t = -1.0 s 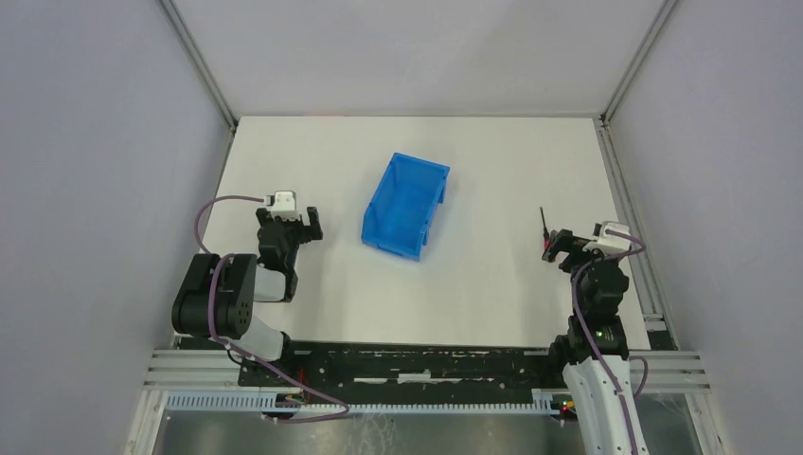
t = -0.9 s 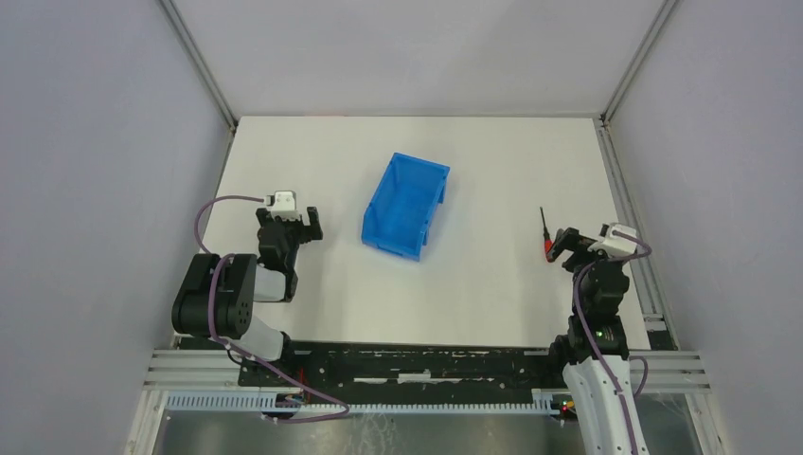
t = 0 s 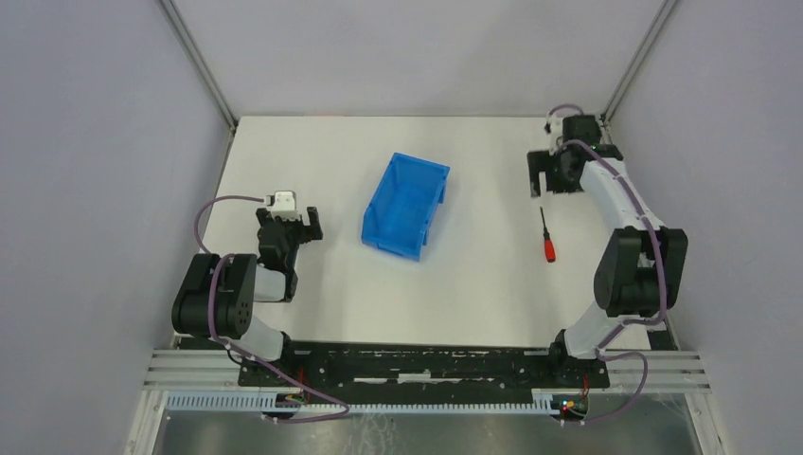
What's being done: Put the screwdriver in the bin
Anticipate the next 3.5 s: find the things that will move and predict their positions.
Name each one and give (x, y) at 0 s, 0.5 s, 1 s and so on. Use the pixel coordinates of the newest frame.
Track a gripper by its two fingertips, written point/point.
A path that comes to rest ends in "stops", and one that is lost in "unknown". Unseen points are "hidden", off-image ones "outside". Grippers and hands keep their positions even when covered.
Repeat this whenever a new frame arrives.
red-handled screwdriver: (547, 235) (547, 235) (562, 174) (494, 185) (413, 200) (407, 210) stops
right gripper: (536, 195)/(581, 191) (543, 232)/(554, 231) (558, 177)/(568, 176) (491, 187)/(501, 186) (409, 203)/(421, 200) (394, 183)/(440, 180) (483, 184)/(532, 188) (513, 245)/(567, 245)

